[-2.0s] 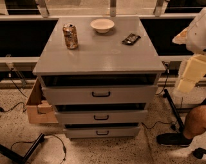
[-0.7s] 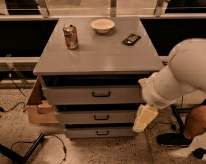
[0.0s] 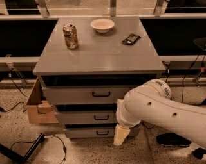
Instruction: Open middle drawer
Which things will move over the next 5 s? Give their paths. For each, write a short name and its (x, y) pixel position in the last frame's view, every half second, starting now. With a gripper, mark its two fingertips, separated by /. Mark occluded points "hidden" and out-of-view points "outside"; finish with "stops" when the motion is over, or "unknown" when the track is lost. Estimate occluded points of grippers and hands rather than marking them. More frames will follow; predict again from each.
gray drawer with black handle: (101, 115) (101, 115) (101, 115) (101, 115) (101, 115) (101, 115) (101, 115) (101, 117) (101, 120) stops
robot gripper: (117, 144)/(118, 101) (116, 148)/(117, 107) (117, 151)/(116, 113) (118, 148)/(117, 115) (119, 143)/(118, 113) (119, 140)/(118, 111) (117, 134)/(117, 111) (117, 128)/(117, 116) (119, 126)/(118, 122) stops

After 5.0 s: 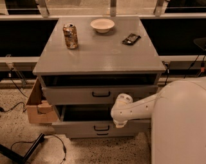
robot gripper: (119, 127)/(119, 123) (120, 132)/(119, 120) (121, 139)/(119, 116) (121, 140)/(119, 120) (120, 141)/(119, 126) (120, 143)/(119, 129) (121, 151)/(119, 128) (121, 153)/(119, 125) (121, 152)/(119, 125) (121, 146)/(120, 128) (120, 139)/(120, 131)

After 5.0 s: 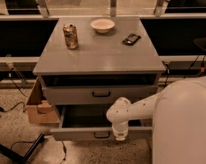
gray drawer with black handle: (101, 124) (101, 125) (101, 128) (101, 130) (101, 130) (101, 129) (101, 128) (101, 128) (101, 128) (102, 132) (102, 135)
robot gripper: (120, 139)/(120, 131) (121, 139)/(120, 133) (121, 142)/(120, 137) (122, 146)/(121, 141) (122, 146)/(121, 141) (122, 149)/(121, 139) (123, 158)/(121, 135) (123, 160)/(121, 133) (122, 163)/(121, 138) (123, 163)/(122, 147) (123, 161)/(123, 153)

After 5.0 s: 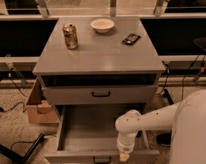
gray drawer with black handle: (102, 135) (102, 139) (102, 139) (102, 139) (102, 139) (102, 142) (102, 145) stops
robot gripper: (123, 161)/(123, 153) (124, 163)/(124, 157) (125, 163)/(123, 150) (125, 163)/(124, 150) (126, 163)/(124, 157) (126, 163)/(124, 163) (126, 163)/(125, 163) (126, 163)/(124, 163) (126, 163)/(124, 163) (124, 163)/(123, 145) (135, 161)/(134, 123)

